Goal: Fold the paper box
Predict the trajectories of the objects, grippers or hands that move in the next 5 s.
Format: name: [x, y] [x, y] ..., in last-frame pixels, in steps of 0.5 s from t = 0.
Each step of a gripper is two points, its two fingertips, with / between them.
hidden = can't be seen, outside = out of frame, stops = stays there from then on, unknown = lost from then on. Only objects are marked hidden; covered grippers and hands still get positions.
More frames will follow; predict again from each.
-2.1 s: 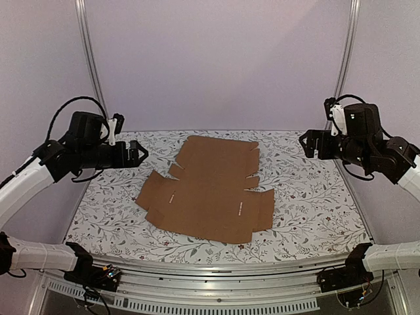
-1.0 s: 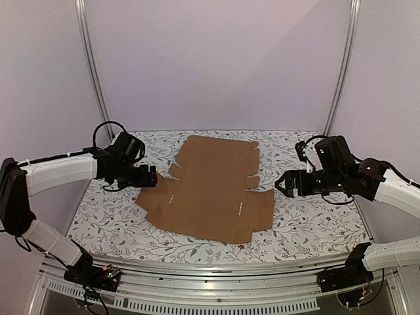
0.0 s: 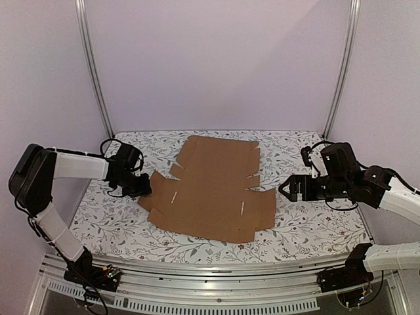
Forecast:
robot's left gripper: [144, 193]/[151, 191] [151, 195]/[151, 195] [149, 211]/[149, 210] [151, 211]/[151, 211] [156, 207]/[156, 206] [159, 207]/[159, 207] [159, 207]/[159, 207] [159, 210]/[159, 210] [159, 214]/[160, 214] stops
robot's right gripper: [280, 189]/[302, 189] [278, 190]/[300, 191] [268, 203]/[289, 207] [265, 204]/[282, 215] [256, 201]/[268, 214] [250, 204]/[260, 217] [249, 206]/[256, 215] [251, 199]/[256, 208] [252, 191]/[256, 202] [254, 194]/[258, 203] [256, 200]/[260, 207]

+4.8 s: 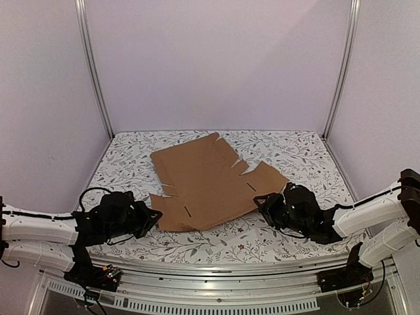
brown cardboard box: [209, 184] [212, 185] [213, 185] [213, 181] [212, 171] [217, 156] [213, 153] [207, 153] stops
robot's left gripper: [161, 214]/[161, 214] [164, 215]/[164, 215] [162, 220]/[167, 212] [151, 212]/[165, 196] [148, 182]/[170, 173] [148, 144]/[174, 144] [146, 109]/[173, 121] [146, 89]/[167, 118] [159, 100]/[170, 126] [169, 112]/[172, 121] [172, 112]/[172, 113]
robot's right gripper: [255, 198]/[259, 207] [257, 203]/[259, 206] [260, 206]/[260, 206] [261, 199]/[261, 199] [258, 175]/[258, 175] [265, 148]/[266, 148] [264, 141]/[264, 141] [261, 141]/[261, 141] [259, 141]/[259, 141] [259, 142]/[259, 141] [257, 148]/[260, 141]

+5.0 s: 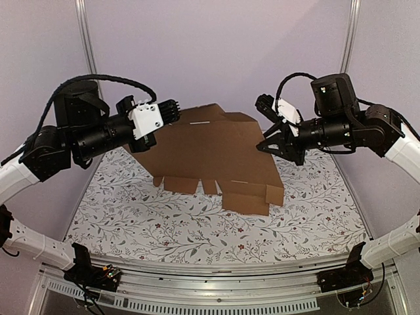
brown cardboard box: [206, 154] [205, 152] [205, 151] [205, 142] [204, 129] [202, 114] [206, 139] [215, 184] [222, 197] [228, 213] [227, 218]
robot's left gripper: [172, 112]/[172, 113] [165, 109]/[165, 109] [163, 109]/[164, 110] [152, 108]/[153, 108] [152, 103]/[153, 107] [111, 64]/[142, 97] [74, 62]/[102, 85] [100, 95]/[127, 121] [113, 119]/[138, 146] [125, 140]/[151, 161] [149, 145]/[152, 147]
robot's right gripper: [257, 148]/[260, 141] [264, 176]/[271, 157] [266, 168]/[271, 157] [266, 164]/[269, 159] [268, 160]/[268, 160] [282, 116]/[282, 116] [276, 145]/[276, 145] [275, 164]/[275, 164] [269, 156]/[269, 156] [258, 156]/[258, 156] [246, 162]/[246, 162]

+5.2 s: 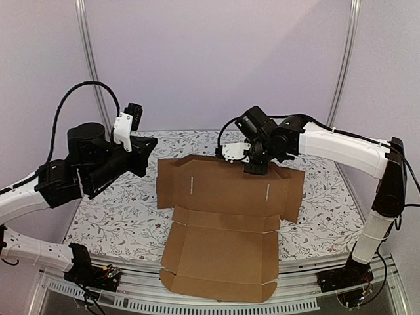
brown cardboard box: [226, 220] [224, 219] [221, 215] [219, 213] [218, 211] [218, 212] [219, 212] [219, 212] [220, 214] [222, 216] [224, 218]
robot's left gripper: [155, 141]/[156, 141] [169, 143]/[169, 143] [177, 153]/[177, 153] [188, 155]/[188, 155] [194, 159]/[194, 159] [176, 172]/[176, 172] [167, 186]/[167, 186] [164, 192]/[164, 192] [169, 196]/[169, 196] [183, 199]/[184, 199] [190, 208]/[191, 208]

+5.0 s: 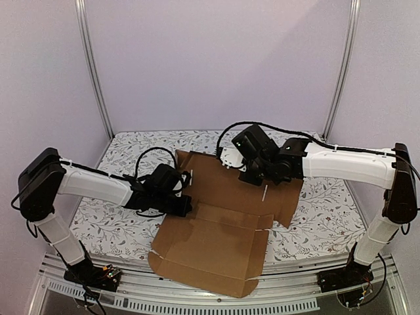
brown cardboard box: [224, 219] [222, 219] [220, 220] [222, 221] [225, 217] [225, 217] [224, 218] [227, 222] [228, 224] [229, 228] [228, 228]
robot's left gripper: [191, 209]/[191, 209] [185, 200]/[185, 200] [163, 181]/[164, 181] [141, 180]/[142, 180] [141, 183]/[141, 183] [155, 180]/[155, 180] [165, 179]/[166, 179] [171, 190]/[171, 190] [174, 177]/[174, 177] [174, 181]/[175, 181] [180, 184]/[182, 183]
robot's right gripper: [245, 164]/[245, 163] [245, 164]/[245, 163] [246, 166]/[246, 166] [245, 167]/[245, 167] [244, 158]/[244, 158] [245, 162]/[245, 162] [241, 164]/[241, 164] [239, 169]/[239, 169] [240, 171]/[240, 171] [240, 171]/[240, 170] [242, 168]/[242, 168]

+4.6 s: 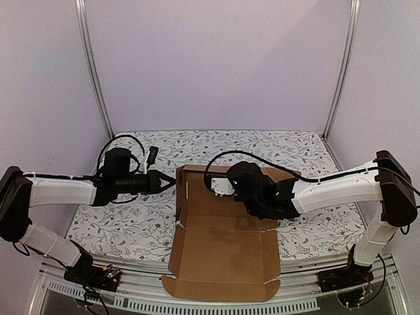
brown cardboard box: [229, 228] [228, 228] [227, 228] [225, 229] [223, 231] [220, 233] [219, 235] [219, 237] [219, 237] stops
robot's left gripper: [174, 182]/[176, 182] [182, 184]/[183, 183] [181, 190]/[183, 189] [174, 195]/[180, 194] [168, 195]/[177, 196] [167, 200]/[179, 205] [167, 198]/[181, 204] [167, 198]/[181, 204] [175, 200]/[181, 202] [174, 199]/[187, 203] [180, 200]/[180, 201]
robot's right gripper: [240, 170]/[240, 169] [242, 168]/[242, 167] [243, 169]/[243, 169] [241, 173]/[241, 173] [237, 178]/[237, 178] [234, 183]/[234, 183] [232, 187]/[232, 187] stops

